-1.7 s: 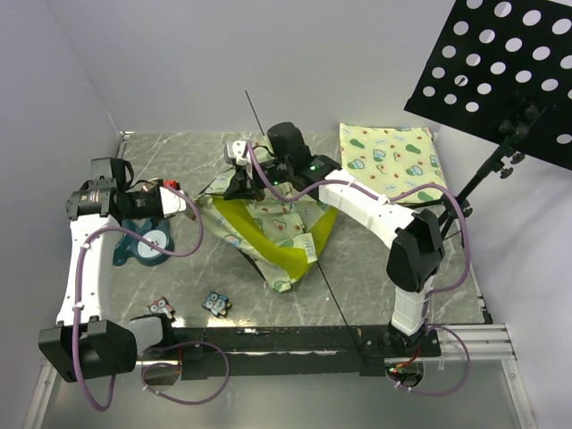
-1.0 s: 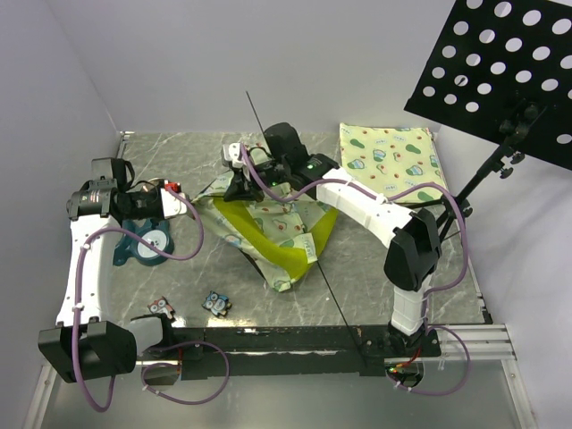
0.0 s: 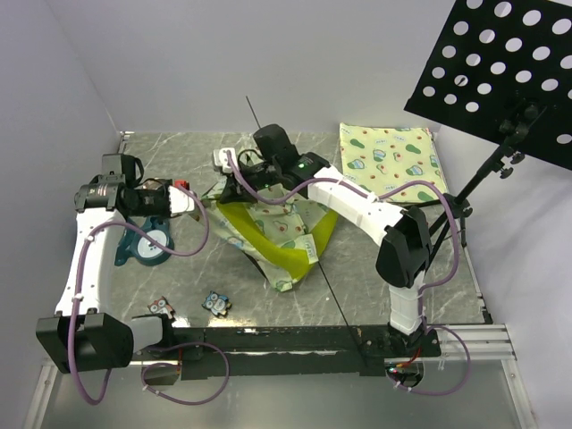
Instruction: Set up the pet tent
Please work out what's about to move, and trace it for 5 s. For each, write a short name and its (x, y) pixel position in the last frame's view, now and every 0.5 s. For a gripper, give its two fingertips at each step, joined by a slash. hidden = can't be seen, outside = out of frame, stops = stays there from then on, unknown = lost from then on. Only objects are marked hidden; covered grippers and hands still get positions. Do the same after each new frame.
green patterned pet tent with poles: (271, 223) (272, 222) (275, 222) (278, 220) (280, 222) stops
robot's left gripper: (198, 205)/(198, 205) (201, 200)/(201, 201) (209, 194)/(209, 201) (212, 196)/(212, 196) (215, 192)/(216, 198) (228, 194)/(229, 200) (214, 177)/(220, 203) (212, 185)/(214, 197) (216, 187)/(217, 193) (219, 193)/(219, 193) (226, 195)/(226, 195)
robot's right gripper: (219, 202)/(219, 202) (218, 201)/(218, 201) (219, 202)/(219, 202) (233, 203)/(232, 198) (238, 202)/(238, 202) (240, 204)/(240, 204) (238, 202)/(238, 202) stops

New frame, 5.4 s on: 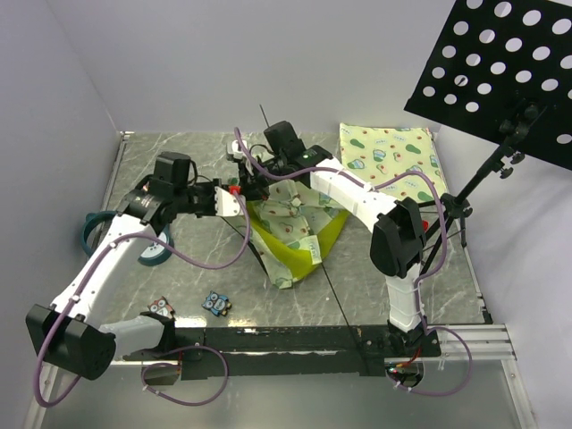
green patterned pet tent with poles: (284, 221) (283, 220) (280, 220) (278, 220) (279, 217) (274, 214) (271, 214) (268, 213) (267, 212) (265, 208) (264, 208)
robot's left gripper: (229, 196)/(229, 199) (231, 196)/(231, 202) (201, 174)/(206, 190) (215, 185)/(216, 198) (215, 191)/(215, 191) (208, 196)/(208, 196) (202, 198)/(202, 198) (198, 199)/(198, 199) (198, 195)/(199, 198) (199, 179)/(203, 197) (220, 178)/(220, 187)
robot's right gripper: (233, 201)/(233, 201) (232, 200)/(232, 200) (233, 200)/(233, 200) (232, 201)/(232, 201) (235, 198)/(235, 197) (251, 197)/(251, 196) (271, 201)/(273, 188) (302, 200)/(308, 184) (307, 204)/(307, 204) stops

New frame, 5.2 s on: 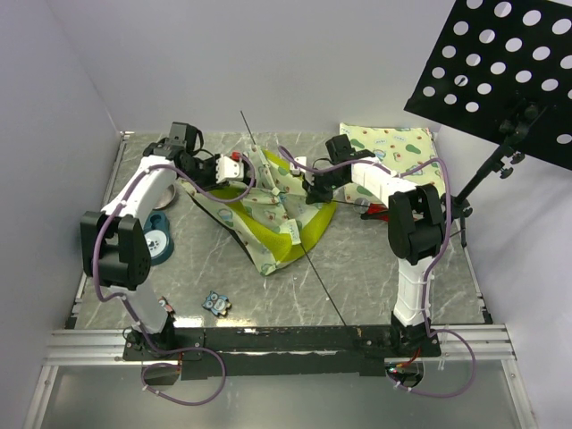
green patterned pet tent with poles: (264, 208) (263, 206) (256, 204) (255, 203) (254, 202) (256, 198) (237, 184) (219, 173) (201, 146) (206, 131) (233, 126)
robot's left gripper: (223, 182)/(223, 188) (220, 186)/(220, 186) (209, 187)/(209, 187) (191, 185)/(191, 185) (210, 172)/(211, 183) (260, 169)/(261, 182) (280, 176)/(280, 181) (259, 155)/(259, 155) (229, 123)/(229, 123) (222, 94)/(222, 94) (249, 92)/(249, 92)
robot's right gripper: (307, 202)/(307, 202) (306, 199)/(306, 199) (302, 196)/(302, 196) (319, 196)/(319, 196) (319, 199)/(319, 199) (315, 195)/(315, 195) (305, 188)/(305, 188) (296, 169)/(302, 146) (294, 132)/(308, 109) (281, 104)/(296, 89) (280, 62)/(286, 53)

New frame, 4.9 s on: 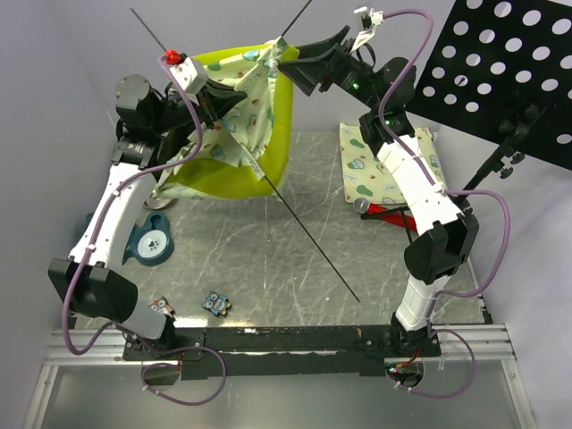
green patterned pet tent with poles: (228, 126) (261, 127) (286, 130) (289, 144) (293, 158) (296, 167) (292, 166) (297, 172) (303, 171) (308, 170) (315, 170)
robot's left gripper: (246, 92)/(246, 92) (266, 96)/(266, 96) (230, 105)/(244, 129) (206, 82)/(223, 119) (197, 63)/(205, 89) (191, 59)/(192, 61) (214, 90)/(214, 90) (214, 147)/(214, 147) (214, 161)/(214, 161) (214, 169)/(214, 169) (215, 169)/(215, 169)
robot's right gripper: (278, 64)/(289, 51) (284, 57)/(284, 57) (300, 54)/(300, 54) (270, 120)/(270, 120) (258, 133)/(258, 133) (257, 138)/(257, 138) (255, 153)/(255, 153) (270, 213)/(265, 186) (295, 195)/(291, 164) (280, 172)/(277, 147) (279, 185)/(275, 161)

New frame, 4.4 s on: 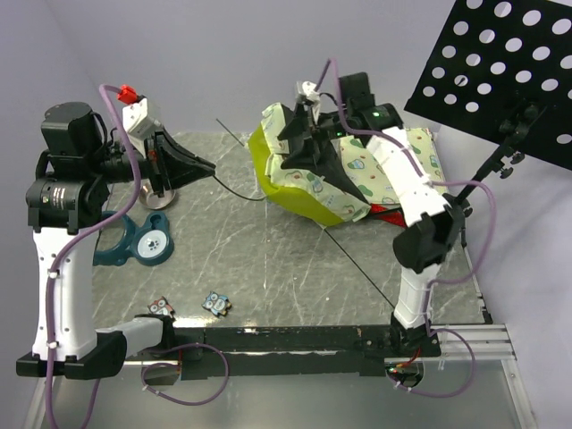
green patterned pet tent with poles: (307, 170) (314, 170) (322, 171) (328, 173) (319, 174) (309, 176) (302, 177) (300, 176) (298, 178) (299, 180) (301, 181)
robot's left gripper: (214, 168)/(214, 168) (215, 169)/(215, 169) (217, 171)/(217, 171) (211, 167)/(211, 167) (209, 159)/(209, 159) (216, 131)/(216, 131) (232, 135)/(232, 135) (247, 147)/(247, 147) (251, 169)/(251, 169) (252, 181)/(252, 181) (249, 185)/(249, 185)
robot's right gripper: (280, 167)/(277, 140) (280, 185)/(276, 161) (277, 185)/(274, 161) (288, 187)/(285, 164) (291, 170)/(291, 170) (258, 143)/(258, 143) (240, 132)/(240, 132) (235, 135)/(235, 135) (238, 146)/(238, 146) (238, 147)/(238, 147) (239, 154)/(239, 154)

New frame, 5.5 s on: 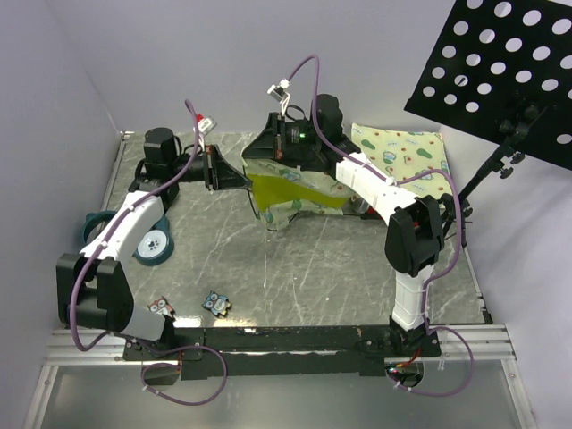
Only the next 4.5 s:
green patterned pet tent with poles: (303, 181) (304, 179) (306, 177) (308, 175) (336, 138) (358, 90) (338, 108) (309, 142) (280, 175) (286, 177)
robot's left gripper: (252, 185)/(252, 185) (257, 187)/(257, 187) (257, 187)/(257, 187) (257, 187)/(257, 187) (256, 186)/(256, 186) (259, 198)/(259, 198) (225, 143)/(225, 143) (209, 138)/(216, 153) (188, 153)/(207, 186) (196, 183)/(211, 220)
robot's right gripper: (239, 154)/(239, 154) (239, 153)/(239, 153) (243, 150)/(243, 150) (244, 152)/(244, 152) (247, 152)/(247, 152) (253, 123)/(253, 123) (252, 121)/(252, 121) (245, 129)/(245, 129) (247, 122)/(247, 122) (250, 122)/(250, 122)

